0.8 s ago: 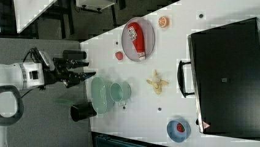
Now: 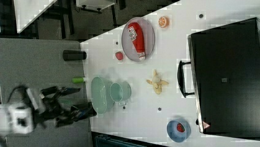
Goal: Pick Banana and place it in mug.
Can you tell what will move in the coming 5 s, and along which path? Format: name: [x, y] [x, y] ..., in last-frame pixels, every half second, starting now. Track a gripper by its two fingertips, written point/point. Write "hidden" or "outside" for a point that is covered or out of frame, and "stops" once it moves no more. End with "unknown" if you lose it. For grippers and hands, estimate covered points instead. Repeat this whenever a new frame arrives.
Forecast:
peeled yellow toy banana: [157, 82] [157, 82] [157, 82] [157, 82] [158, 83] [152, 85] [135, 88] [118, 91] [100, 95] [98, 96] [104, 95]
black robot gripper: [92, 108]/[80, 89] [120, 101]/[109, 87] [147, 95]/[136, 85] [160, 91]/[148, 82] [164, 88]/[155, 82] [158, 87]/[150, 83] [141, 90]/[133, 85] [124, 93]/[115, 88] [107, 97]/[98, 92] [105, 98]/[96, 93] [109, 98]/[102, 93]

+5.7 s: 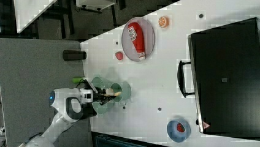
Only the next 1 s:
peeled yellow toy banana: [111, 93] [114, 93] [117, 92]
black robot gripper: [116, 97]/[110, 92] [114, 97]/[107, 90] [113, 98]/[105, 88]

